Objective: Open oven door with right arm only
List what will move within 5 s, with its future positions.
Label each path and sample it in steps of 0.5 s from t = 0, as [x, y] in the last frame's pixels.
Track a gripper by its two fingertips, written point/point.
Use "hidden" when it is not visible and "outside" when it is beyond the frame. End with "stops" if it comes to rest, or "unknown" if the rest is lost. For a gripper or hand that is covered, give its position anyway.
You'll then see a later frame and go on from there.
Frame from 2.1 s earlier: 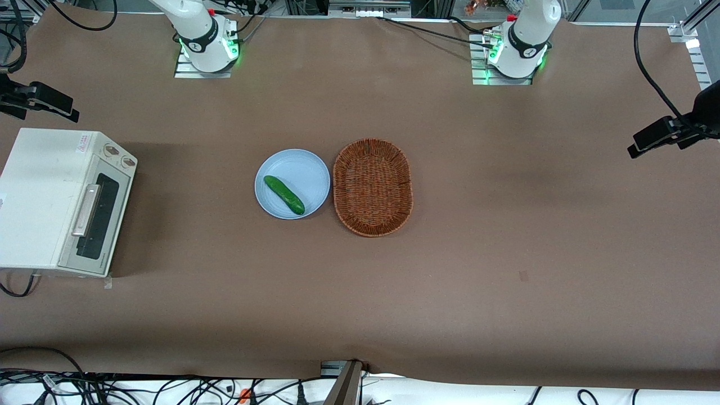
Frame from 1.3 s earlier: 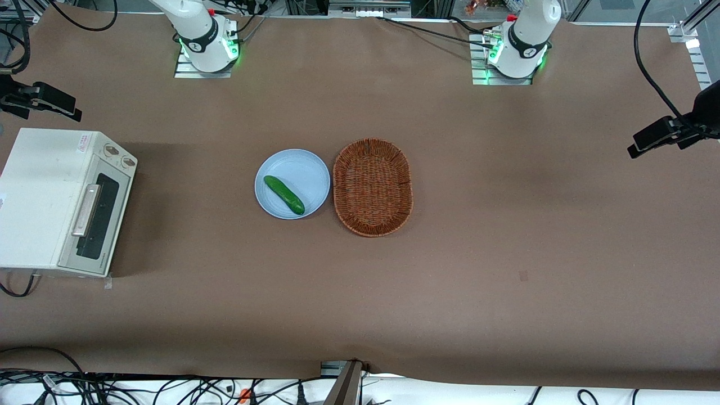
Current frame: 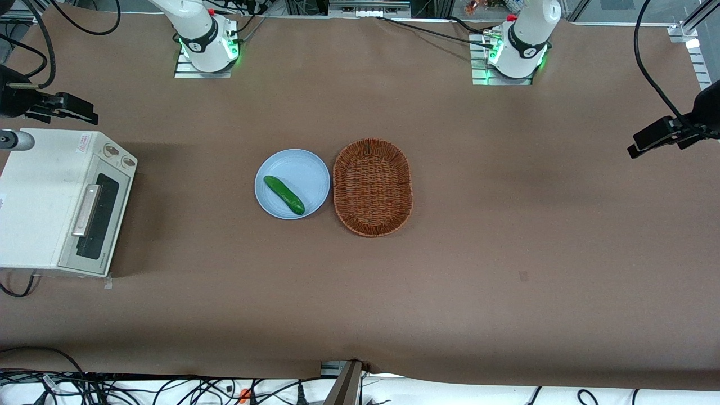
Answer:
gripper: [51, 119]/[95, 120] [100, 130]/[114, 130] [122, 156]/[122, 156] [107, 183]/[107, 183] [87, 195]/[87, 195] [87, 201]/[87, 201] [85, 203]/[85, 203] [84, 203]/[84, 203] [84, 203]/[84, 203] [93, 204]/[93, 204] [121, 208]/[121, 208]

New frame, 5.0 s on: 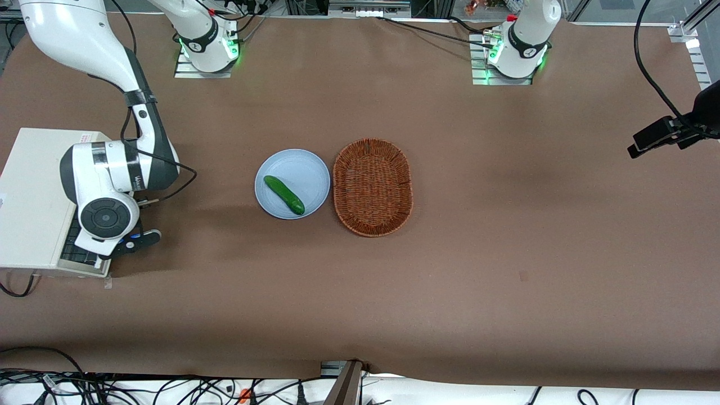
oven door with glass window: [107, 215] [120, 216] [130, 219] [139, 222] [144, 226] stops
gripper: [123, 209]/[123, 208] [152, 216]/[152, 215] [164, 220]/[164, 220] [174, 223]/[174, 223] [178, 225]/[178, 225] [183, 218]/[183, 218] [194, 214]/[194, 214] [172, 213]/[176, 213] [118, 186]/[151, 182] [59, 153]/[102, 147] [35, 124]/[80, 119]

